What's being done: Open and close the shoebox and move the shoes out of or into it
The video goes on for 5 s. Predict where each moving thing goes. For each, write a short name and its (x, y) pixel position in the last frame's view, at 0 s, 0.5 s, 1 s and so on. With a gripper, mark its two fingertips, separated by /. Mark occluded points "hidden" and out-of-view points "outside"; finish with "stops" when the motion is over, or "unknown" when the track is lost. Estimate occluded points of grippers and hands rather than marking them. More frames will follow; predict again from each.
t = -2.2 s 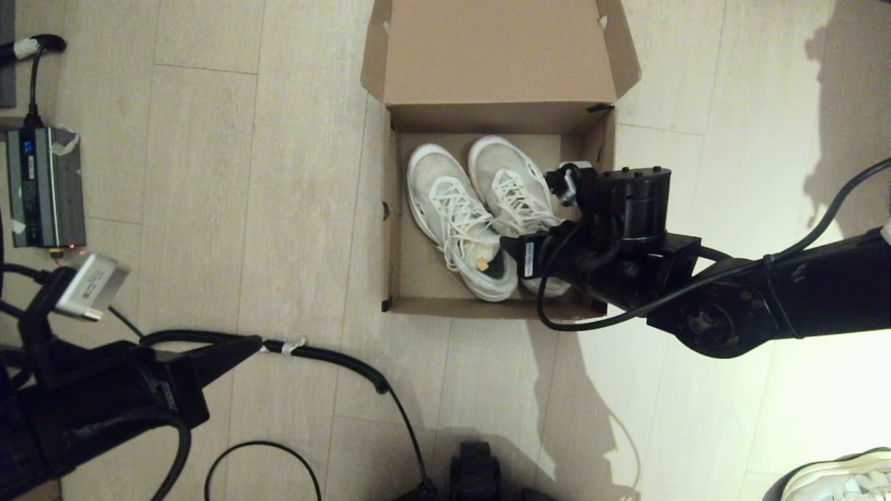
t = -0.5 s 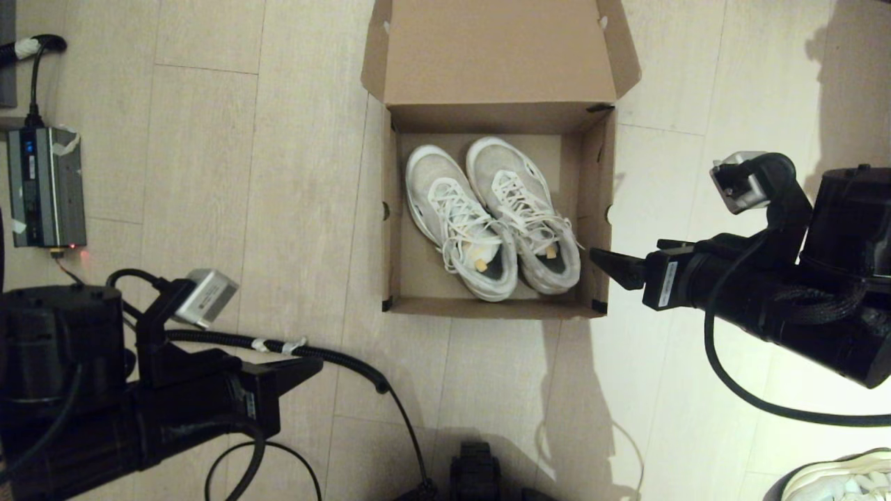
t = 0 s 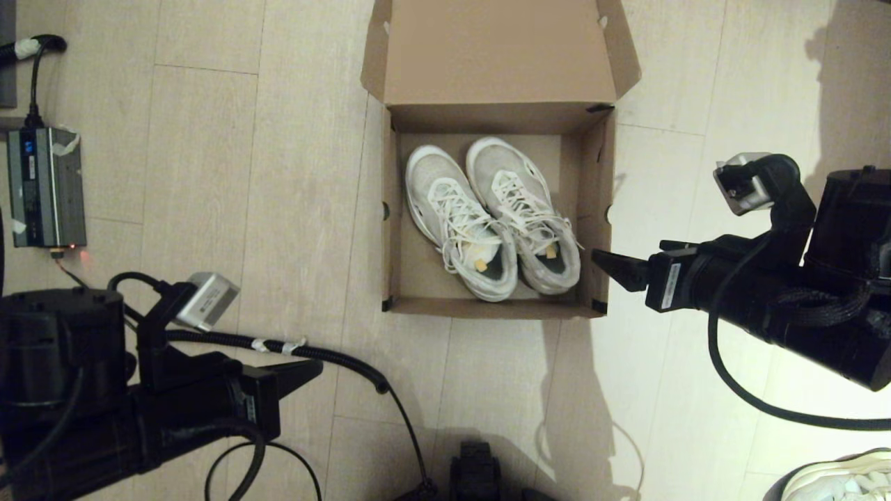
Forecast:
robot's left gripper: (306, 365)/(308, 366) (306, 366)/(308, 366) (317, 358)/(319, 358) (320, 344)/(321, 344) (325, 310)/(327, 310) (339, 286)/(341, 286) (346, 280)/(348, 280) (360, 265)/(362, 265) (348, 247)/(350, 247) (333, 230)/(335, 230) (333, 225)/(334, 225)
robot's right gripper: (591, 255)/(660, 246) (616, 253)/(641, 249) (641, 259)/(643, 258) (656, 258)/(658, 257) (612, 231)/(614, 231) (588, 262)/(590, 262) (596, 291)/(599, 290) (587, 322)/(589, 322) (572, 324)/(574, 323) (564, 319)/(565, 318) (579, 326)/(581, 325)

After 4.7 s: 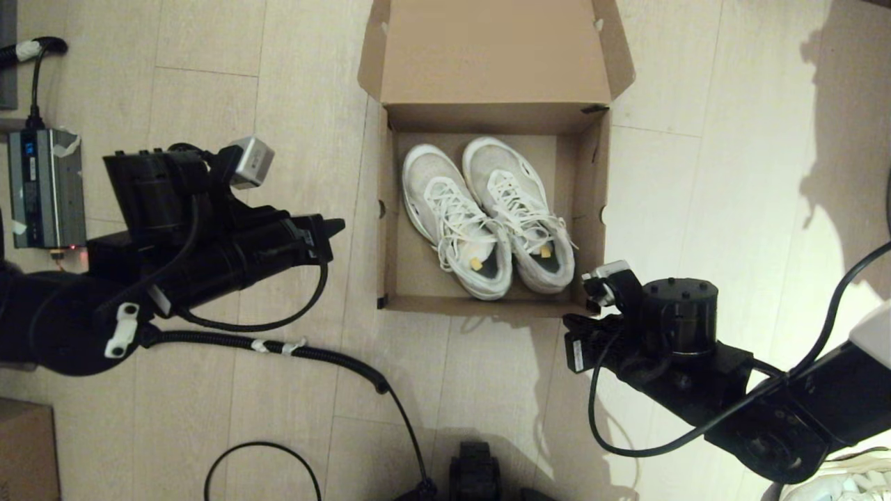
brown cardboard shoebox: (494, 154) (495, 154) (496, 154) (508, 162) (529, 181) stops
white sneaker: (455, 221) (456, 221) (457, 221) (462, 231) (472, 253) stops
white sneaker: (518, 214) (519, 213) (519, 213) (525, 226) (535, 257) stops
robot's left gripper: (333, 228)/(334, 228) (332, 224)/(333, 224) (327, 221)/(329, 221) (326, 221)/(328, 221) (330, 208)/(332, 207) (356, 188)/(358, 187) (362, 133)/(364, 133) (383, 112)/(384, 112) (404, 124)/(404, 124) (419, 142)/(420, 141) (410, 156)/(410, 155)
robot's right gripper: (566, 320)/(568, 320) (583, 322)/(585, 321) (574, 309)/(576, 309) (576, 319)/(578, 319) (587, 377)/(589, 376) (583, 345)/(584, 344) (628, 288)/(630, 288) (673, 260)/(675, 260) (670, 274)/(672, 275) (675, 274)/(677, 274) (681, 262)/(683, 263)

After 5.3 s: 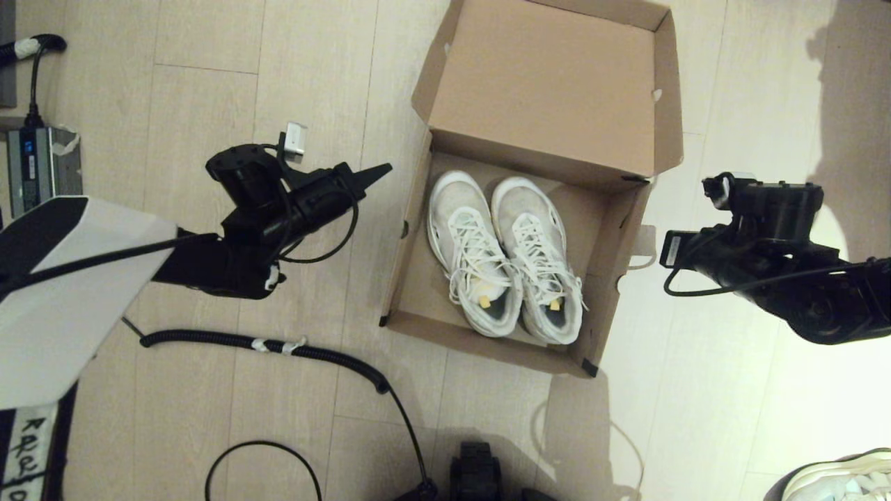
robot's left gripper: (386, 176)/(386, 175) (384, 226)/(385, 226) (391, 279)/(392, 279) (368, 281)/(369, 281) (352, 185)/(353, 185) (364, 161)/(365, 161) (367, 161)/(368, 161) (371, 159)/(372, 159) (372, 153)/(373, 153) (375, 153)/(376, 153) (377, 144)/(378, 144)
robot's right gripper: (671, 238)/(673, 239) (645, 216)/(647, 216) (638, 204)/(640, 204) (647, 205)/(649, 205) (690, 171)/(692, 172) (661, 170)/(662, 171) (705, 159)/(706, 160) (676, 157)/(677, 157) (664, 144)/(665, 145) (643, 124)/(644, 125) (635, 126)/(635, 127)

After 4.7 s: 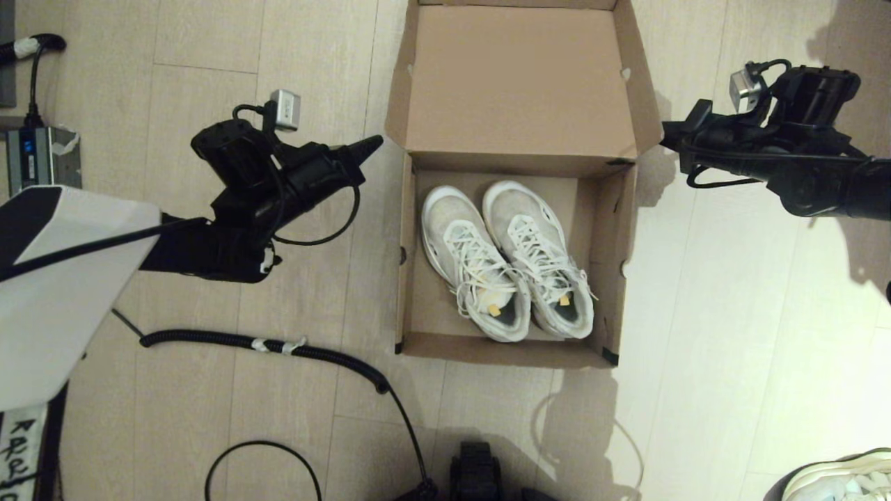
brown cardboard shoebox: (519, 180) (518, 179) (514, 178) (509, 177) (503, 177) (501, 177) (501, 177) (504, 175) (509, 172) (513, 189) (519, 211)
white sneaker: (475, 264) (474, 264) (473, 265) (472, 265) (471, 266) (471, 266) (471, 266) (472, 260) (473, 256) (470, 274) (468, 297)
white sneaker: (537, 260) (537, 260) (536, 259) (534, 256) (532, 254) (532, 253) (532, 253) (533, 249) (535, 245) (533, 269) (530, 299)
robot's left gripper: (377, 148)/(378, 148) (376, 145)/(377, 145) (374, 141)/(375, 141) (374, 141)/(375, 141) (373, 144)/(374, 144) (374, 141)/(375, 141) (381, 138)/(382, 138) (399, 143)/(400, 143) (401, 135)/(402, 135) (419, 139)/(420, 139) (409, 180)/(410, 180)
robot's right gripper: (637, 128)/(637, 129) (636, 111)/(636, 113) (619, 122)/(619, 124) (623, 106)/(622, 108) (619, 104)/(618, 106) (613, 120)/(613, 121) (596, 130)/(596, 131) (593, 124)/(593, 126) (601, 109)/(600, 111) (598, 162)/(598, 164) (606, 197)/(606, 199)

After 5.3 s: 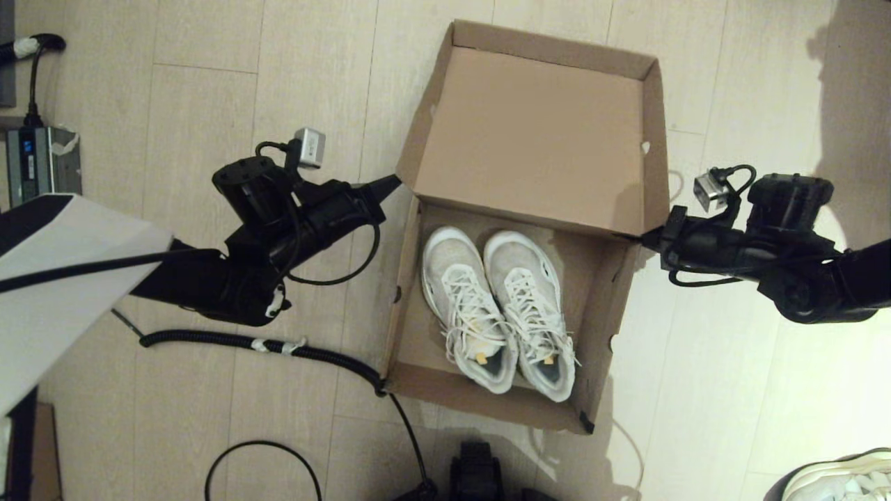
brown cardboard shoebox: (522, 224) (521, 228) (521, 232) (521, 232) (517, 230) (512, 227) (512, 227) (511, 227) (508, 229) (507, 230) (503, 219)
white sneaker: (468, 309) (465, 312) (461, 314) (461, 315) (459, 315) (458, 315) (458, 315) (457, 315) (455, 317) stops
robot's left gripper: (396, 185)/(397, 185) (391, 189)/(392, 189) (384, 183)/(385, 183) (381, 154)/(382, 154) (389, 151)/(390, 151) (392, 157)/(393, 157) (390, 156)/(391, 156) (385, 154)/(386, 154) (386, 155)/(387, 155) (371, 150)/(372, 150) (372, 141)/(373, 140)
robot's right gripper: (610, 228)/(610, 229) (611, 252)/(611, 253) (635, 239)/(636, 240) (669, 219)/(670, 219) (651, 177)/(652, 177) (641, 170)/(642, 171) (654, 161)/(656, 162) (627, 156)/(628, 157) (614, 157)/(615, 159) (612, 155)/(613, 157) (608, 149)/(609, 150)

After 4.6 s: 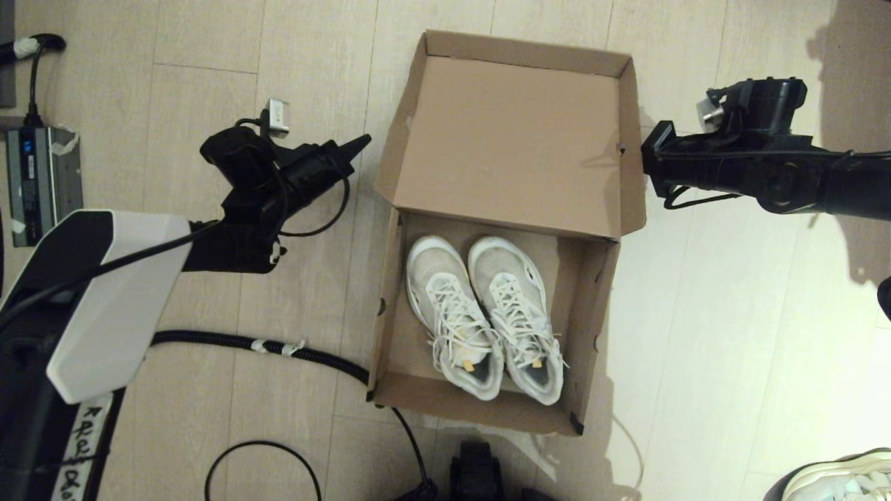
brown cardboard shoebox: (507, 230) (503, 216) (501, 206) (501, 203) (501, 200) (501, 198) (502, 195) (504, 193) (505, 191) (511, 189) (521, 188)
robot's left gripper: (366, 146)/(367, 145) (375, 140)/(376, 140) (379, 140)/(379, 140) (375, 123)/(376, 122) (380, 108)/(381, 108) (376, 90)/(376, 89) (366, 55)/(366, 53) (373, 46)/(373, 44) (365, 21)/(364, 19) (362, 10)/(359, 7) (387, 21)/(385, 18)
robot's right gripper: (611, 155)/(612, 157) (609, 146)/(609, 148) (610, 132)/(610, 134) (611, 117)/(611, 119) (614, 109)/(613, 111) stops

